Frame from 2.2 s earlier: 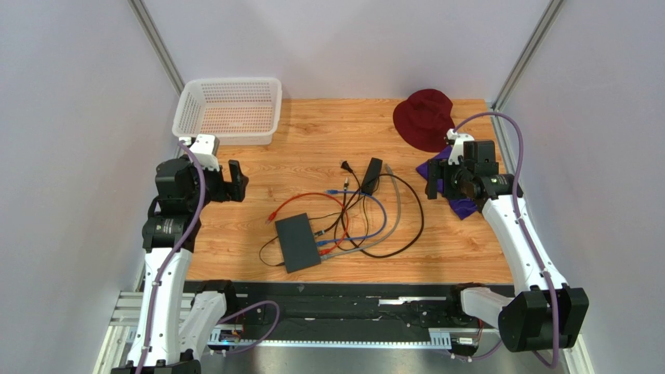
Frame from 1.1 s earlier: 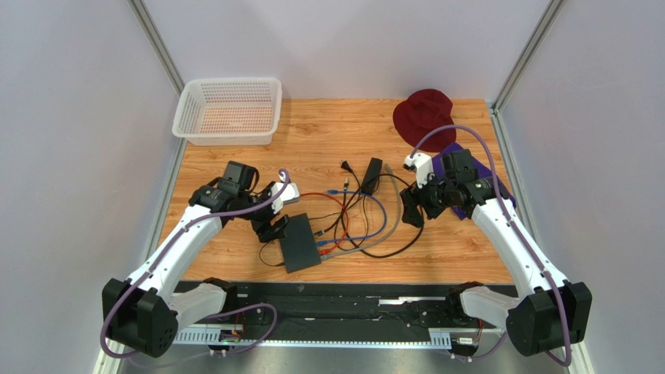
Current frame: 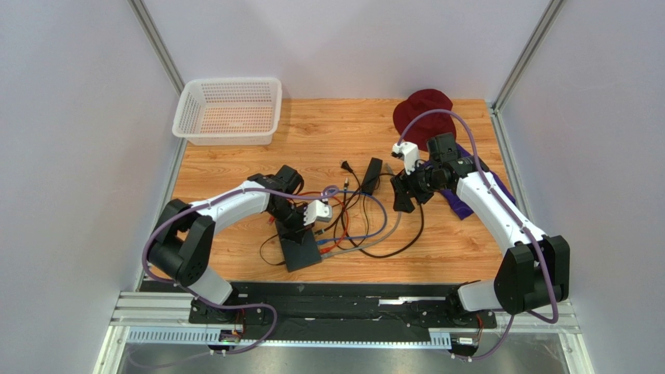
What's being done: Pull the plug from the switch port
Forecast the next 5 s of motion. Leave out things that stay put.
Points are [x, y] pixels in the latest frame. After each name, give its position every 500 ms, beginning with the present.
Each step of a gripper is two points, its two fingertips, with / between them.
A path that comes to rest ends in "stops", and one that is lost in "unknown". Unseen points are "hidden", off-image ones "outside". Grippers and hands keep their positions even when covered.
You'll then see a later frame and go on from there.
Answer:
black network switch: [298, 242] [301, 236] [304, 232] [317, 220] [320, 213] stops
red ethernet cable: [318, 215] [322, 212] [324, 209] [331, 199] [335, 194] stops
blue ethernet cable: [359, 218] [362, 215] [363, 213] [372, 201] [374, 195] stops
gray ethernet cable: [374, 223] [378, 219] [380, 216] [387, 200] [390, 194] stops
black power adapter with cord: [371, 177] [371, 177] [372, 175] [376, 166] [378, 160] stops
robot's left gripper: [301, 243]/[301, 243] [307, 220]/[308, 234] [305, 256]/[301, 275] [322, 231]/[321, 248] [320, 227]/[320, 245] [284, 204]/[295, 218] [270, 204]/[281, 215] [278, 228]/[280, 245] [283, 231]/[284, 247] [286, 227]/[288, 247] [295, 231]/[295, 244]
robot's right gripper: [395, 208]/[408, 197] [396, 208]/[410, 196] [399, 212]/[414, 199] [400, 214]/[415, 201] [401, 212]/[416, 199] [371, 193]/[383, 178] [330, 207]/[330, 207] [323, 213]/[323, 213] [318, 219]/[318, 219] [319, 218]/[319, 218] [321, 207]/[321, 207]

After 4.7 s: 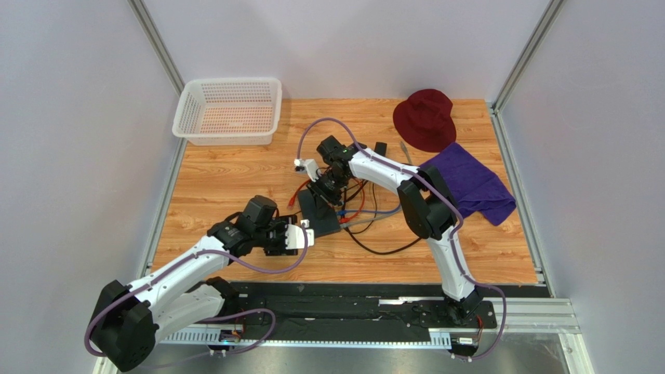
robot's left gripper: [289, 229]/[289, 246] [297, 230]/[297, 241] [303, 228]/[303, 237] [304, 229]/[305, 236] [304, 229]/[304, 234] [304, 231]/[304, 231] [306, 236]/[306, 236] stops
robot's right gripper: [320, 217]/[320, 217] [321, 204]/[321, 204] [321, 204]/[321, 204] [321, 204]/[321, 204] [321, 203]/[321, 203] [321, 202]/[321, 202] [321, 202]/[321, 202] [322, 203]/[322, 203] [323, 203]/[323, 203] [332, 219]/[332, 219] [330, 229]/[330, 229]

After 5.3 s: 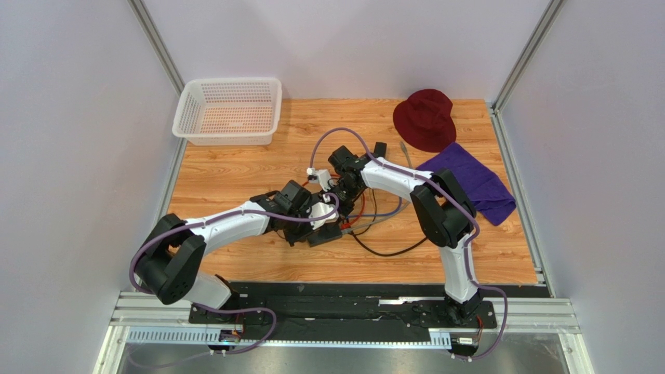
robot's left gripper: [305, 240]/[305, 240] [303, 243]/[303, 243] [301, 243]/[301, 243] [288, 244]/[288, 244] [272, 236]/[272, 236] [260, 200]/[260, 200] [268, 160]/[287, 176] [293, 199]/[302, 203] [290, 215]/[300, 219] [308, 185]/[317, 190] [306, 183]/[316, 188]
robot's right gripper: [329, 230]/[329, 230] [329, 232]/[329, 232] [328, 232]/[328, 232] [328, 233]/[328, 233] [328, 231]/[328, 231] [351, 183]/[351, 183] [363, 160]/[374, 153] [356, 170]/[365, 164] [354, 172]/[361, 167] [353, 185]/[360, 182] [351, 195]/[355, 192]

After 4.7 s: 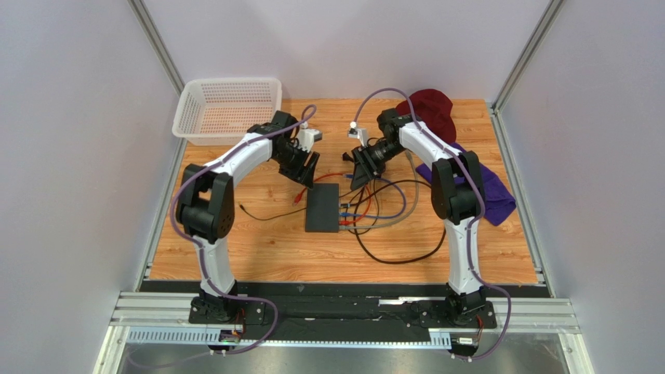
black ethernet cable: [395, 219] [395, 219] [395, 219] [395, 219] [395, 219] [394, 225] [393, 235] stops
robot's left gripper: [301, 181]/[313, 187] [311, 199]/[318, 201] [309, 205]/[318, 207] [310, 204]/[319, 206] [311, 205]/[320, 207] [313, 204]/[322, 206] [314, 205]/[323, 206] [314, 205]/[322, 207] [314, 204]/[314, 204] stops
robot's right gripper: [352, 189]/[357, 185] [349, 199]/[353, 197] [346, 203]/[350, 202] [343, 207]/[348, 206] [342, 206]/[346, 206] [339, 212]/[342, 212] [336, 217]/[339, 217] stops

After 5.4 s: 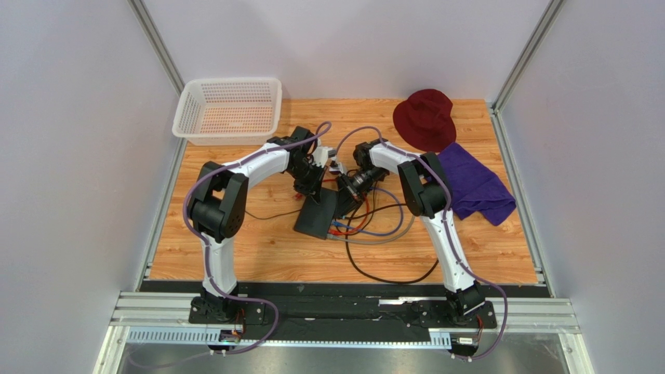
black ethernet cable: [393, 240] [394, 243] [398, 244] [410, 239] [419, 236] stops
robot's left gripper: [318, 202]/[318, 202] [319, 203]/[319, 203] [319, 201]/[319, 201] [315, 201]/[315, 201] [311, 204]/[311, 204] [299, 191]/[307, 196] [298, 206]/[311, 211] [298, 213]/[309, 216] stops
robot's right gripper: [339, 218]/[339, 218] [343, 223]/[343, 223] [355, 217]/[355, 217] [395, 170]/[396, 170] [426, 124]/[438, 121] [348, 192]/[357, 185] [338, 209]/[346, 203] [341, 220]/[348, 215] [333, 218]/[338, 215] [335, 220]/[339, 217] [332, 223]/[335, 222]

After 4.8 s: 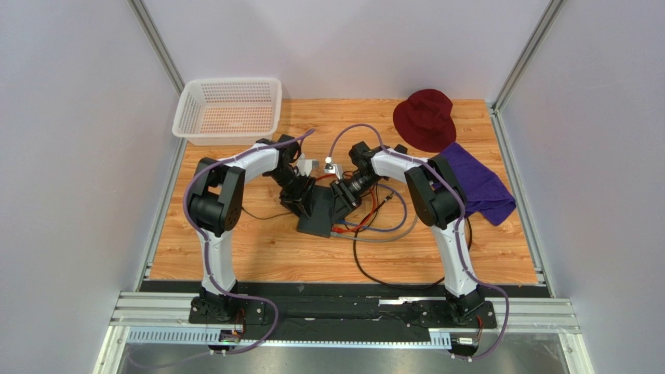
red ethernet cable: [347, 199] [347, 199] [347, 199] [347, 199] [348, 200] [348, 201] [348, 201] [348, 201] [351, 202] [359, 199] [373, 196]
blue ethernet cable: [379, 208] [379, 208] [379, 208] [379, 208] [379, 208] [380, 208] [381, 208] [382, 208] [384, 211] [392, 206] [408, 192]
robot's right gripper: [332, 223]/[336, 221] [333, 223]/[335, 222] [333, 222]/[335, 222] [334, 222]/[335, 222] [336, 224]/[336, 224] [336, 224]/[336, 224] [337, 224]/[337, 224] [338, 225]/[338, 225] [342, 227]/[343, 227] [352, 213]/[353, 213] [380, 173]/[380, 173]

